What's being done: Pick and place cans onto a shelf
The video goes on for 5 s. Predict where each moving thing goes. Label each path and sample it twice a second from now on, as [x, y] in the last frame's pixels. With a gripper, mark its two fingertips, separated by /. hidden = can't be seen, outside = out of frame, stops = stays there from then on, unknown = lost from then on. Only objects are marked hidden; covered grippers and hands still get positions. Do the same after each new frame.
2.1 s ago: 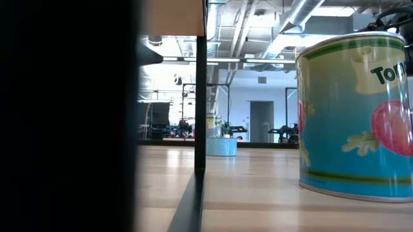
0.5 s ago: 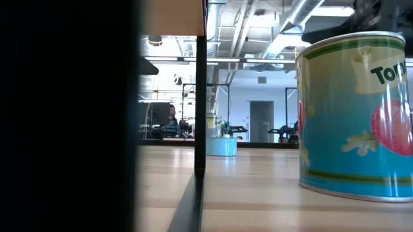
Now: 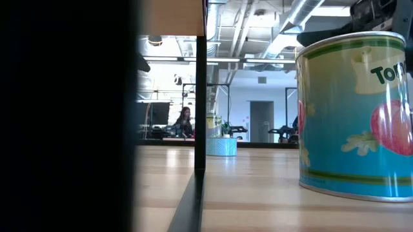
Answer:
left gripper: [150, 68]/[149, 71] [134, 71]/[133, 73] [119, 82]/[118, 85] [111, 91]/[110, 93] [108, 90]/[107, 93] [106, 86]/[104, 88] [103, 81]/[102, 83] stops
right gripper: [297, 37]/[298, 41] [286, 44]/[286, 47] [285, 44]/[286, 48] [285, 44]/[285, 48] [283, 44]/[284, 47] [281, 44]/[281, 47] [278, 43]/[279, 46] [278, 44]/[279, 48] [277, 48]/[278, 52] stops

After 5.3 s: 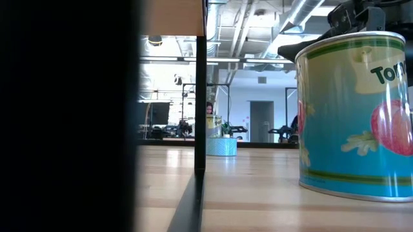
left gripper: [103, 81]/[102, 83] [103, 81]/[102, 83] [103, 81]/[102, 83] [103, 81]/[102, 83] [103, 81]/[102, 83] [103, 81]/[102, 83] [103, 81]/[102, 83] [108, 78]/[106, 81] [129, 71]/[128, 74] [146, 67]/[145, 70] [158, 64]/[157, 68]
right gripper: [277, 49]/[278, 53] [277, 49]/[278, 53] [277, 49]/[278, 53] [277, 49]/[278, 53] [277, 49]/[278, 53] [277, 49]/[278, 53] [276, 48]/[277, 51] [263, 47]/[264, 51] [260, 58]/[262, 61] [282, 84]/[281, 87] [305, 111]/[301, 114]

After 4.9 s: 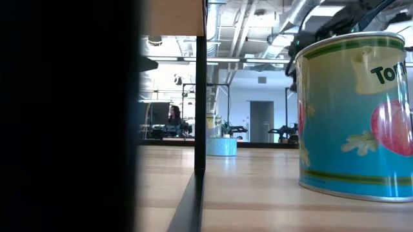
left gripper: [158, 64]/[157, 67] [157, 67]/[156, 70] [156, 70]/[155, 73] [156, 72]/[154, 76] stops
right gripper: [305, 108]/[300, 111] [309, 125]/[302, 126] [313, 143]/[304, 141] [307, 133]/[301, 130] [285, 72]/[281, 68] outside outside outside outside outside outside

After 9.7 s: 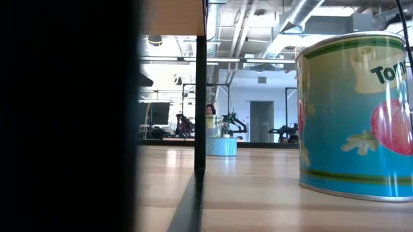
left gripper: [153, 82]/[152, 86] [153, 83]/[152, 86] [153, 83]/[152, 86] [156, 71]/[154, 74] [158, 70]/[157, 73] [156, 63]/[154, 66] [152, 54]/[151, 58] [152, 53]/[150, 56] [151, 56]/[150, 59] stops
right gripper: outside outside outside [194, 8]/[207, 12] [208, 34]/[224, 45] [220, 53]/[235, 60] [231, 66]/[242, 67] [239, 66]/[245, 67] [247, 65]/[252, 67] [252, 68]/[256, 70] [255, 72]/[259, 74]

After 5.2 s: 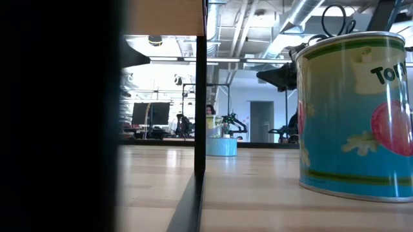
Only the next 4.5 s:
peas can: [212, 128] [212, 128] [212, 128] [212, 128] [212, 128] [212, 128] [212, 128] [212, 128] [217, 125] [225, 122]
left gripper: [150, 59]/[149, 63] [150, 63]/[149, 66] [149, 73]/[148, 76] [150, 78]/[148, 82] [150, 84]/[149, 87] [151, 88]/[149, 92] stops
right gripper: [256, 74]/[260, 76] [252, 69]/[256, 71] [249, 67]/[253, 69] [238, 75]/[241, 76] [226, 83]/[230, 84] [216, 91]/[220, 92] [214, 102]/[218, 103] [212, 112]/[216, 114] [217, 112]/[220, 113] [225, 105]/[229, 106]

